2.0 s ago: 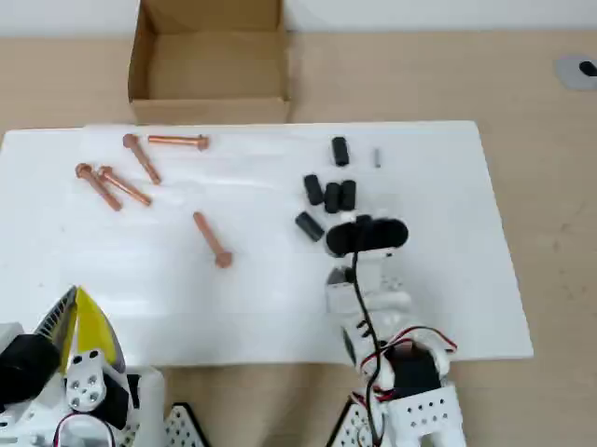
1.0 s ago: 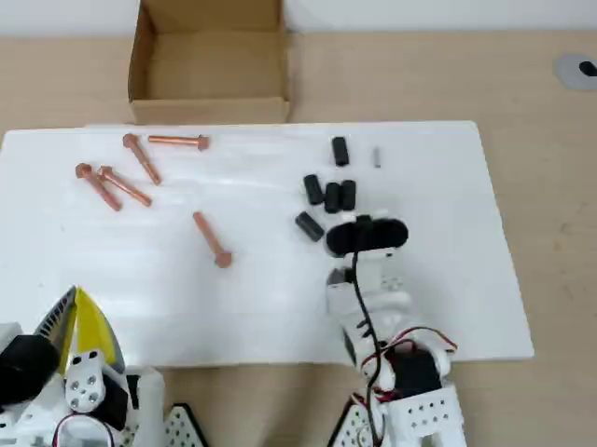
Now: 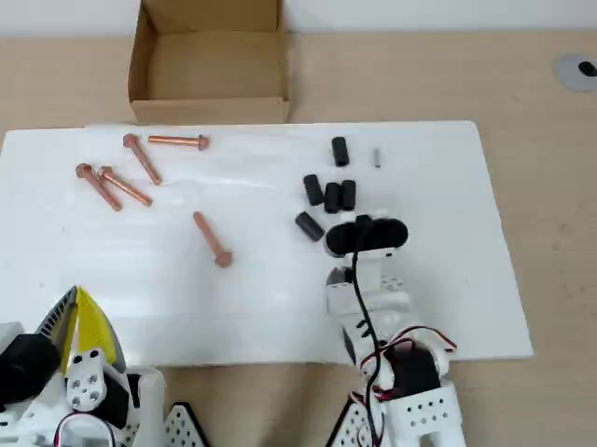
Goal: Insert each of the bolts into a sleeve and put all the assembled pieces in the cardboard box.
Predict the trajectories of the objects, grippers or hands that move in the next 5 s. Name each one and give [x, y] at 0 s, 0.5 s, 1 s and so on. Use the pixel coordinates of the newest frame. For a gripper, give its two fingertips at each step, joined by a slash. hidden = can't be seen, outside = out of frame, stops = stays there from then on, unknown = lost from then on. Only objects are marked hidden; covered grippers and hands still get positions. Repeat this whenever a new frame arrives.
left gripper: [74, 286]/[80, 287] [74, 286]/[80, 287] [74, 286]/[80, 287] [74, 286]/[80, 287] [74, 286]/[80, 287] [74, 286]/[80, 287] [66, 265]/[74, 265] [52, 219]/[62, 218] [49, 193]/[60, 190] [56, 202]/[68, 200] [77, 195]/[91, 189]
right gripper: [349, 250]/[358, 248] [349, 250]/[358, 248] [349, 250]/[358, 248] [349, 250]/[358, 248] [349, 250]/[358, 248] [349, 250]/[358, 248] [350, 246]/[372, 242] [361, 215]/[394, 208] [358, 168]/[397, 158] [329, 183]/[363, 166] [326, 191]/[358, 173]

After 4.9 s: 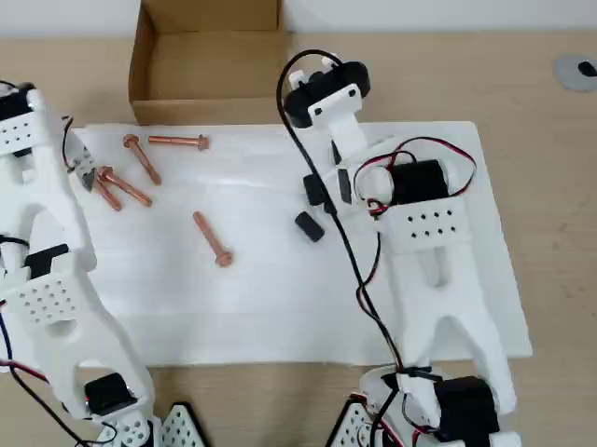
copper bolt: [98, 186] [100, 187] [109, 182] [109, 182] [107, 184] [106, 187] [93, 166] [90, 167] [89, 164] [88, 158] [88, 156]
copper bolt: [124, 185] [124, 185] [131, 180] [131, 179] [136, 177] stops
left gripper: [76, 196]/[91, 191] [78, 191]/[92, 183] [85, 195]/[97, 189] [78, 179]/[92, 171] [93, 182]/[107, 175] [97, 187]/[108, 182] [84, 161]/[94, 157] [82, 162]/[93, 157] [81, 158]/[91, 153] [78, 150]/[89, 146] [78, 149]/[89, 144]
right gripper: [326, 190]/[359, 172] [323, 197]/[353, 177] [323, 197]/[353, 177] [323, 197]/[353, 177] [322, 197]/[352, 177] [318, 200]/[347, 180] [306, 199]/[333, 178] [300, 200]/[325, 180] [290, 200]/[315, 181] [278, 199]/[305, 181] [268, 199]/[294, 184]

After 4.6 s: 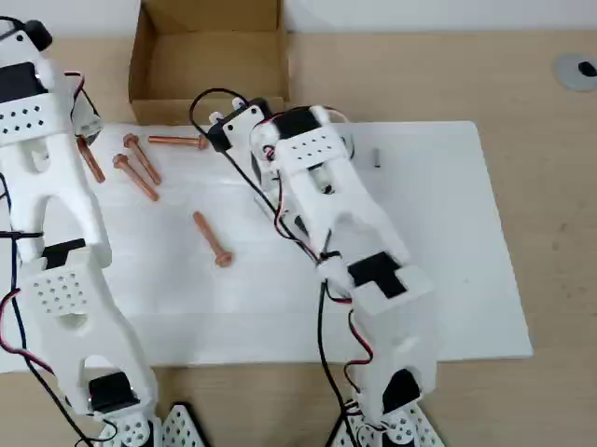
copper bolt: [88, 156] [88, 156] [89, 156] [89, 156] [72, 134] [55, 156] [56, 175] [124, 177] [192, 179] [204, 171] [210, 163]
black sleeve: hidden hidden [269, 197] [268, 199] [274, 213] hidden hidden hidden [245, 176] [244, 180] [243, 183]
left gripper: [77, 149]/[89, 144] [78, 149]/[89, 144] [78, 149]/[90, 144] [78, 149]/[90, 144] [60, 123]/[71, 118] [37, 148]/[52, 137] [33, 168]/[51, 154] [103, 168]/[125, 158] [173, 168]/[199, 163] [183, 160]/[212, 156] [188, 152]/[218, 148]
right gripper: [275, 199]/[303, 182] [267, 199]/[292, 185] [258, 199]/[281, 188] [257, 201]/[279, 191] [264, 213]/[283, 202] [256, 153]/[276, 141] [248, 110]/[269, 97] [241, 142]/[264, 126] [233, 173]/[258, 155] [230, 183]/[254, 165] [229, 186]/[253, 168]

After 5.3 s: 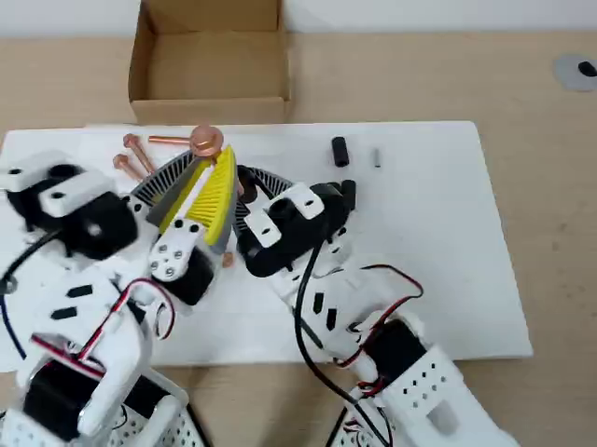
copper bolt: [221, 160] [210, 147] [212, 146] [218, 150] [233, 171] [249, 141] hidden hidden hidden hidden hidden
left gripper: [200, 149]/[229, 145] [190, 136]/[219, 131] [192, 134]/[221, 130] [200, 138]/[226, 134] [208, 150]/[246, 151] [144, 149]/[173, 148] [89, 156]/[104, 151] [88, 172]/[102, 166] [96, 169]/[117, 158] [103, 157]/[127, 144] [109, 164]/[131, 151]
right gripper: [229, 185]/[254, 168] [229, 185]/[253, 168] [229, 186]/[252, 169] [229, 187]/[252, 170] [229, 187]/[253, 170] [240, 152]/[262, 138] [235, 80]/[254, 71] [235, 61]/[253, 55] [247, 66]/[265, 61] [256, 75]/[274, 70] [259, 84]/[279, 81]

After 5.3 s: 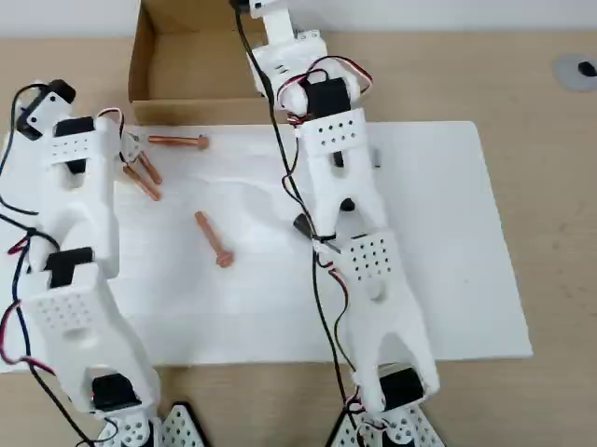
copper bolt: [136, 177] [136, 177] [125, 160] [110, 140] [96, 119] [91, 137] [86, 154] [83, 169] [85, 173] [87, 181] [89, 188]
left gripper: [113, 174]/[132, 162] [118, 177]/[132, 167] [109, 160]/[122, 150] [96, 137]/[108, 128] [84, 115]/[94, 106] [80, 129]/[91, 120] [76, 144]/[88, 134] [74, 157]/[86, 147] [75, 161]/[87, 151] [77, 167]/[90, 157] [80, 172]/[92, 163]
right gripper: [259, 87]/[280, 83] [259, 87]/[283, 82] [272, 92]/[298, 87] [289, 98]/[316, 93] [306, 104]/[334, 100] [312, 120]/[340, 116] [318, 136]/[346, 132] [323, 152]/[351, 148] [324, 158]/[352, 155] [325, 158]/[348, 155] [323, 155]/[342, 151]

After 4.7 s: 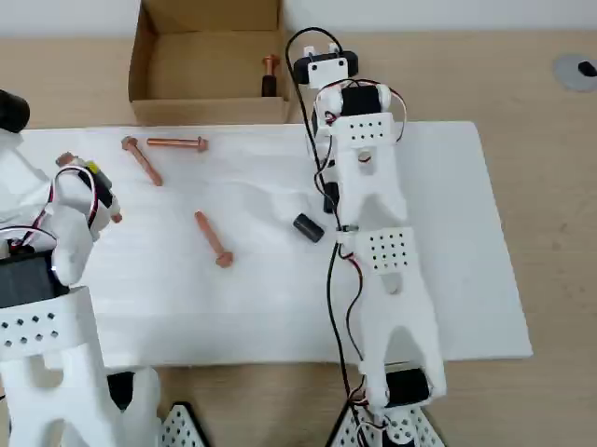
black sleeve: [336, 156] [326, 152] [299, 132] hidden hidden hidden hidden hidden hidden hidden hidden
left gripper: [79, 171]/[91, 161] [80, 173]/[92, 163] [68, 172]/[81, 162] [68, 174]/[81, 164] [70, 178]/[84, 168] [76, 184]/[90, 174] [76, 184]/[90, 174] [79, 187]/[93, 177] stops
right gripper: [326, 158]/[346, 155] [320, 152]/[339, 148] [294, 132]/[315, 127] [294, 157]/[314, 153] [285, 148]/[303, 149] [278, 135]/[297, 142] [290, 140]/[309, 138] [293, 146]/[311, 138] [287, 153]/[304, 144] stops

